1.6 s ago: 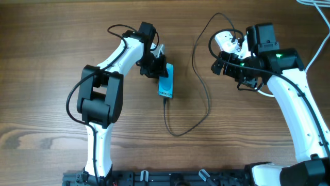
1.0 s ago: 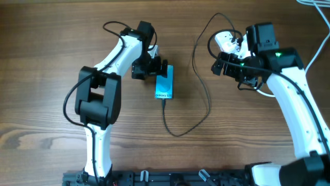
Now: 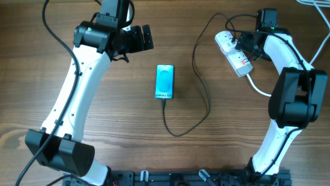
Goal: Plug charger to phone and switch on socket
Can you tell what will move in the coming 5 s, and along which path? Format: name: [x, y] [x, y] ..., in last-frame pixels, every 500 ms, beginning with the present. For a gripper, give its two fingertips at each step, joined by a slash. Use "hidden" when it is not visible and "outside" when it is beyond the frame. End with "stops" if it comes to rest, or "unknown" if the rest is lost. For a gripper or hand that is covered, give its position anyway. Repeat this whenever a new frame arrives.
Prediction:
robot's right gripper: [242, 45]/[264, 53] [241, 46]/[263, 54] [240, 48]/[261, 56] [239, 49]/[260, 57] [242, 57]/[264, 66] [266, 61]/[294, 76] [270, 87]/[300, 103] [280, 122]/[311, 135] [266, 140]/[279, 163] [253, 99]/[286, 97] [232, 101]/[260, 94]

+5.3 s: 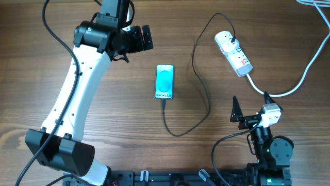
robot's left gripper: [123, 46]/[150, 40] [123, 46]/[150, 40] [123, 46]/[150, 41] [113, 71]/[140, 67] [97, 102]/[122, 99] [99, 101]/[124, 103] [90, 91]/[119, 96] [86, 99]/[113, 98] [80, 100]/[108, 98] stops

